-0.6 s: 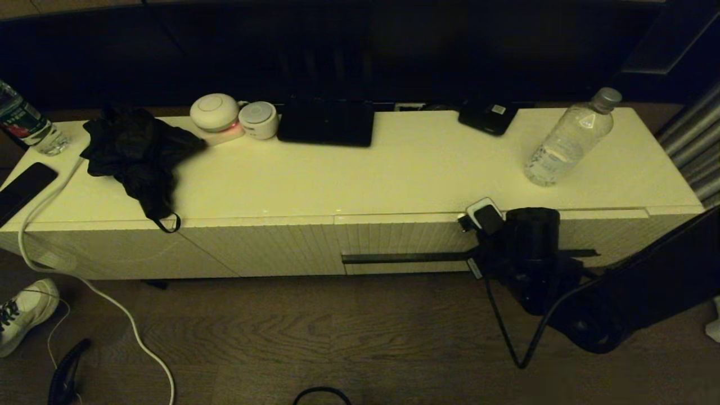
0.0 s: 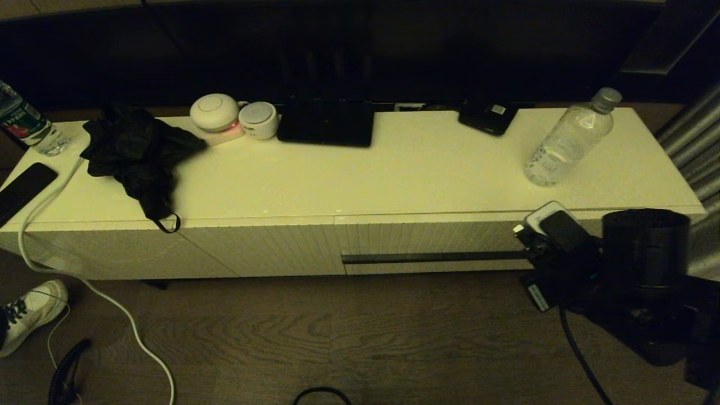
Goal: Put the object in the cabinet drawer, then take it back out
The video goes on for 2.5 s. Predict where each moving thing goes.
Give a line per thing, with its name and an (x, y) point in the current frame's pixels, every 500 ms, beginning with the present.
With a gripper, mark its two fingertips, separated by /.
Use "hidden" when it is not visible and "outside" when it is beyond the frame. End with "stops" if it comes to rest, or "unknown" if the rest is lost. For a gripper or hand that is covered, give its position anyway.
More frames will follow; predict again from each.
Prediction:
robot's right gripper: (527, 249)/(528, 249) outside outside outside outside outside

